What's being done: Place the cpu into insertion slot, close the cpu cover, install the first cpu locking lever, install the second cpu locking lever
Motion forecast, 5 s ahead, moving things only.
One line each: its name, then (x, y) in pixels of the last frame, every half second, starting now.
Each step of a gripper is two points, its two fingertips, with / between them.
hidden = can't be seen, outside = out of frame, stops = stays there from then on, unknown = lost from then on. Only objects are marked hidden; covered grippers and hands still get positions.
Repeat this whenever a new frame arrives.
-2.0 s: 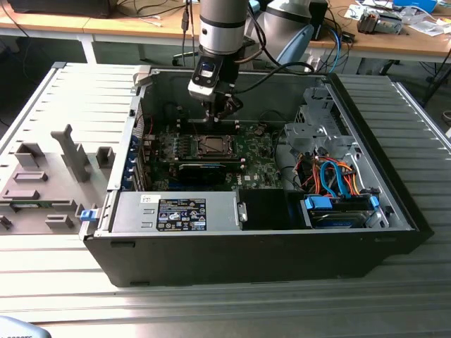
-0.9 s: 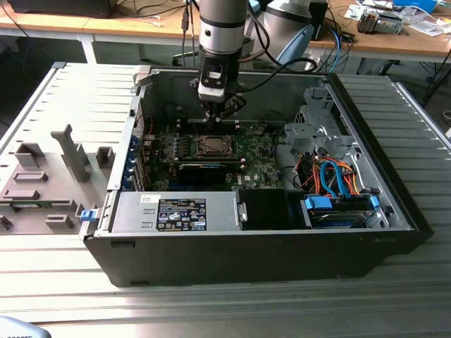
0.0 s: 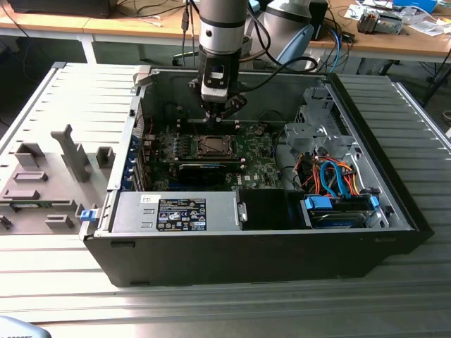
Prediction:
gripper: (215, 129)/(215, 129) (215, 130)/(215, 129) (215, 130)/(215, 129) (215, 129)/(215, 129) (215, 128)/(215, 128) (215, 128)/(215, 128) (215, 127)/(215, 127) (215, 127)/(215, 127) (215, 127)/(215, 127) (208, 127)/(208, 127) (200, 126)/(200, 126)

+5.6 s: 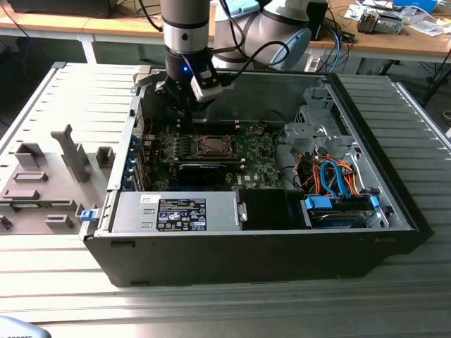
first metal CPU locking lever: (195, 130) (195, 130) (195, 130) (195, 130) (195, 130) (195, 129) (198, 128) (208, 127) (211, 127) stops
gripper: (190, 125)/(190, 125) (187, 124)/(187, 124) (185, 122)/(185, 122) (185, 119)/(184, 119) (185, 116)/(185, 116) (188, 116)/(188, 116) (195, 116)/(195, 116) (201, 116)/(201, 116) (202, 121)/(202, 121) (202, 124)/(202, 124) (203, 128)/(203, 128)

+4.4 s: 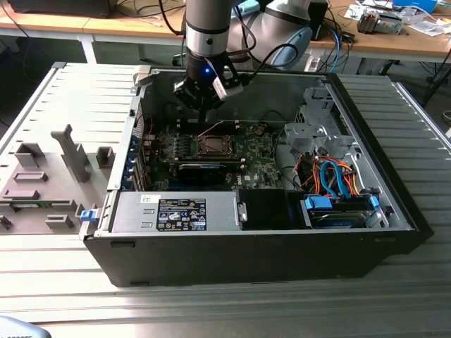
first metal CPU locking lever: (211, 127) (211, 129) (212, 130) (212, 131) (213, 132) (214, 134) stops
gripper: (202, 123)/(202, 123) (203, 127)/(203, 127) (204, 130)/(203, 130) (204, 133)/(204, 133) (206, 135)/(206, 135) (211, 135)/(211, 135) (216, 135)/(216, 135) (221, 136)/(221, 136) stops

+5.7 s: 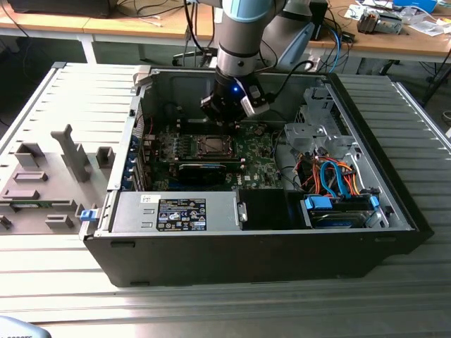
gripper: (223, 133)/(223, 133) (221, 132)/(220, 132) (221, 140)/(221, 140) (222, 146)/(221, 146) (222, 143)/(222, 143) (222, 142)/(222, 142) (222, 142)/(222, 142) (222, 144)/(222, 144) (223, 149)/(223, 149) (223, 154)/(223, 154) (223, 156)/(223, 156)

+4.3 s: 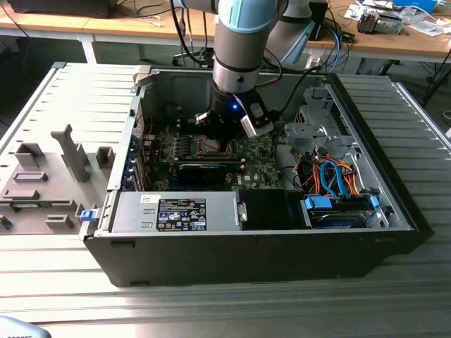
second metal CPU locking lever: (230, 146) (228, 146) (226, 147) (221, 149) (218, 151) (215, 153) (213, 155) stops
gripper: (223, 152)/(223, 152) (223, 157)/(223, 157) (221, 153)/(221, 153) (215, 153)/(214, 153) (208, 155)/(208, 155) (202, 156)/(201, 156) (196, 156)/(196, 156) stops

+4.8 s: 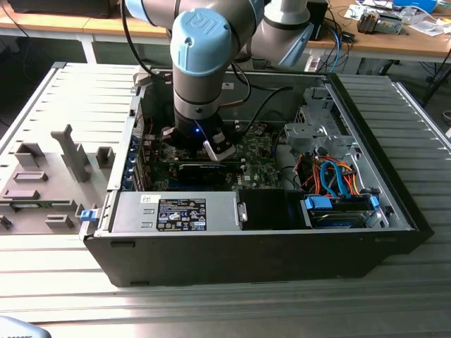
gripper: (194, 157)/(194, 157) (194, 157)/(194, 157) (194, 155)/(194, 155) (194, 154)/(194, 154) (194, 155)/(194, 155) (194, 153)/(194, 153) (199, 151)/(198, 151) (206, 153)/(206, 153) (212, 155)/(212, 155) stops

